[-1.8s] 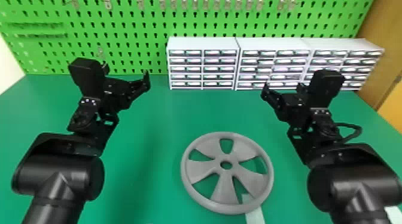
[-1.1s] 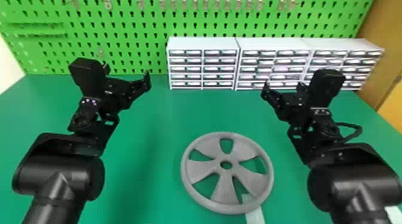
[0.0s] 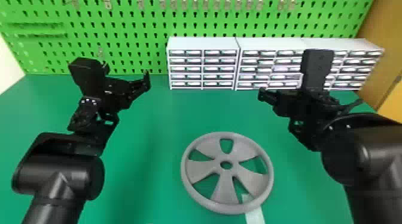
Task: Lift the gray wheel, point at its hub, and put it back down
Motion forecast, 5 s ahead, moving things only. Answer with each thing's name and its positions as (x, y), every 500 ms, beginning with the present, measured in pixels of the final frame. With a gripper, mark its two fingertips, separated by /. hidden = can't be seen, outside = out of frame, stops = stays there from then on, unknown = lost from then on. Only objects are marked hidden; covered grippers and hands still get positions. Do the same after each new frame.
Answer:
gray wheel: (227, 170) (227, 170) (227, 170) (227, 170) (227, 170) (227, 168) (227, 165) (226, 162) (228, 150) (231, 134) (237, 101)
robot's left gripper: (112, 65)/(148, 71) (113, 65)/(149, 72) (113, 66)/(150, 72) (114, 67)/(150, 74) (114, 68)/(150, 75) (115, 68)/(150, 75) (115, 68)/(151, 76) (116, 68)/(152, 75) (116, 68)/(151, 75) (116, 69)/(151, 76) (117, 75)/(152, 82)
robot's right gripper: (264, 88)/(295, 90) (260, 101)/(290, 101) (256, 121)/(284, 121) (253, 140)/(280, 139) (254, 153)/(282, 152) (259, 155)/(279, 154) (263, 156)/(272, 156) (264, 157)/(267, 157) (263, 155)/(266, 155) (271, 127)/(274, 126) (279, 95)/(282, 95)

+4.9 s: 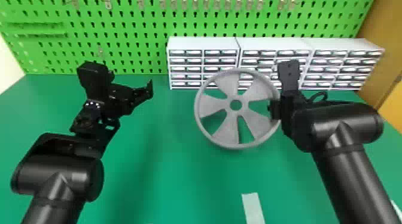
gray wheel: (237, 108) (238, 73) (236, 51) (232, 40) (226, 37) (219, 34) (211, 36) (200, 42) (189, 48) (182, 51) (179, 52)
robot's left gripper: (117, 72)/(152, 80) (119, 80)/(153, 88) (116, 83)/(150, 92) (113, 85)/(147, 95) (135, 82)/(153, 88) (158, 85)/(158, 85) (165, 79)/(166, 79) (184, 67)/(185, 67) (196, 61)/(197, 61) (195, 54)/(196, 55) (190, 55)/(190, 55)
robot's right gripper: (278, 101)/(281, 101) (284, 67)/(287, 67) (284, 40)/(287, 40) (280, 33)/(283, 33) (277, 26)/(281, 26) (267, 23)/(271, 23) (259, 22)/(263, 22) (246, 26)/(250, 25) (233, 31)/(237, 30) (227, 34)/(231, 33) (225, 35)/(229, 35)

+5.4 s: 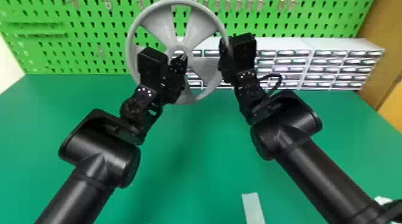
gray wheel: (178, 53) (178, 53) (178, 54) (178, 54) (180, 52) (188, 51) (193, 57) (195, 78) (198, 105) (200, 125) (201, 140)
robot's left gripper: (188, 57)/(188, 57) (187, 58)/(187, 58) (186, 58)/(187, 58) (187, 58)/(187, 58) (192, 57)/(193, 57) (181, 55)/(181, 55) (136, 53)/(137, 53) (94, 51)/(95, 51) (74, 55)/(74, 55) stops
robot's right gripper: (224, 37)/(228, 36) (225, 38)/(228, 37) (225, 39)/(229, 38) (225, 39)/(229, 38) (227, 38)/(230, 37) (236, 36)/(239, 35) (239, 46)/(242, 46) (234, 72)/(237, 72) (238, 101)/(241, 101) (238, 125)/(241, 125) (239, 136)/(242, 136)

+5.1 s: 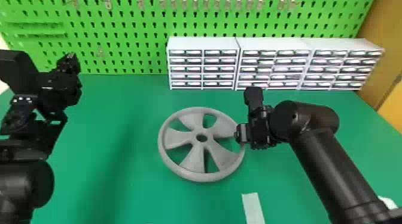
gray wheel: (202, 143) (203, 148) (204, 149) stops
robot's left gripper: (77, 54)/(78, 54) (79, 54)/(80, 54) (81, 54)/(81, 54) (81, 54)/(82, 54) (82, 54)/(82, 54) (87, 56)/(87, 56) (112, 65)/(112, 65) (117, 63)/(126, 65) (105, 59)/(130, 64) (98, 60)/(138, 67) (97, 63)/(135, 68)
robot's right gripper: (239, 138)/(242, 138) (241, 141)/(243, 141) (242, 143)/(244, 143) (241, 143)/(244, 143) (233, 142)/(247, 142) (234, 135)/(258, 133) (253, 108)/(285, 109) (269, 88)/(304, 93) (266, 78)/(301, 81) (260, 77)/(297, 78) (259, 79)/(295, 80)

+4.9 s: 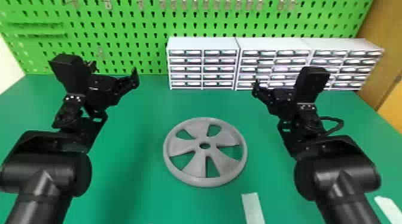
robot's left gripper: (98, 63)/(137, 68) (91, 55)/(131, 59) (74, 5)/(119, 10) outside outside outside outside outside outside stops
robot's right gripper: (259, 79)/(295, 80) (260, 71)/(297, 72) (276, 25)/(317, 25) outside outside outside outside outside outside stops

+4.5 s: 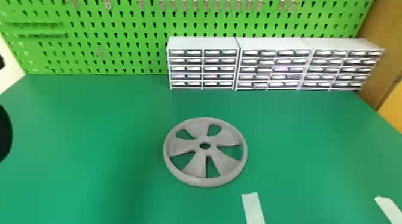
robot's right gripper: outside outside outside outside outside outside outside outside outside outside (292, 17)/(338, 20)

